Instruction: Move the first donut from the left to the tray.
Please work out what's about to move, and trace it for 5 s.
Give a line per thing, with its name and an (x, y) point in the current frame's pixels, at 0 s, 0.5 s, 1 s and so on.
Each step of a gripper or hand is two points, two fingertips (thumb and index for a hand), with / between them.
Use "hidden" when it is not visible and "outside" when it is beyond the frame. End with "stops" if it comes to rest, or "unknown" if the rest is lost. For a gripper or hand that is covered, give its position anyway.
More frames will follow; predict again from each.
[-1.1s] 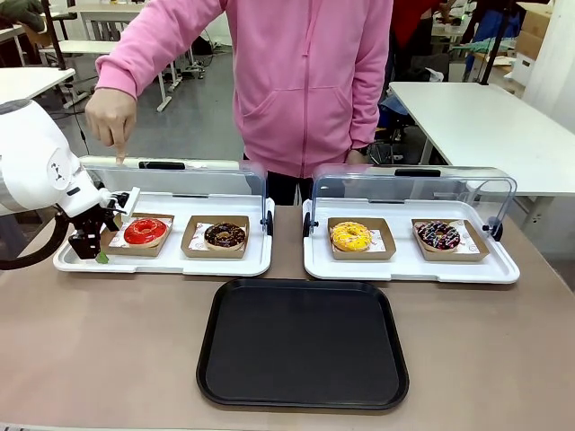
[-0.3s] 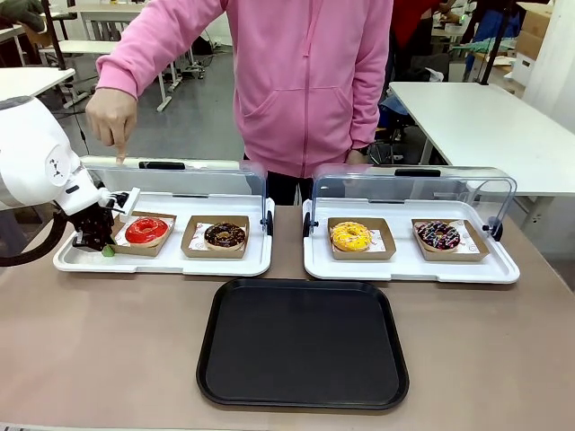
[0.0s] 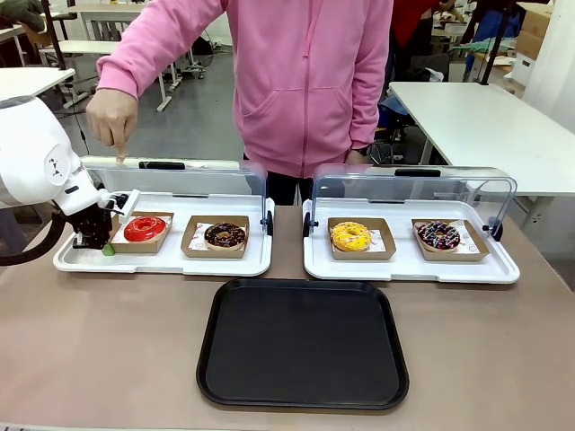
red glazed donut in paper box: (141, 232) (141, 231) (142, 229) (146, 207) (164, 207) (188, 222) (208, 234) (233, 252) (279, 297) (294, 316) (298, 328)
hand on the left: (128, 138)/(120, 163) (203, 161)/(195, 177) (252, 170)/(244, 183) stops
robot's left gripper: (109, 253)/(109, 252) (109, 252)/(110, 251) (110, 248)/(110, 248) (115, 227)/(115, 226) (133, 230)/(133, 229) (169, 255)/(169, 254) (166, 256)/(167, 256) (198, 278)/(198, 277) (245, 336)/(245, 335) (260, 349)/(260, 348) (268, 365)/(268, 364)

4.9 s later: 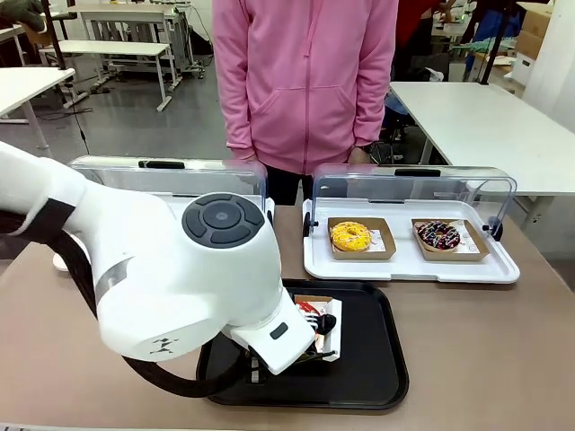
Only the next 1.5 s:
robot's left gripper: (267, 361)/(268, 360) (267, 391)/(271, 357) (270, 384)/(269, 336) (254, 359)/(255, 306)

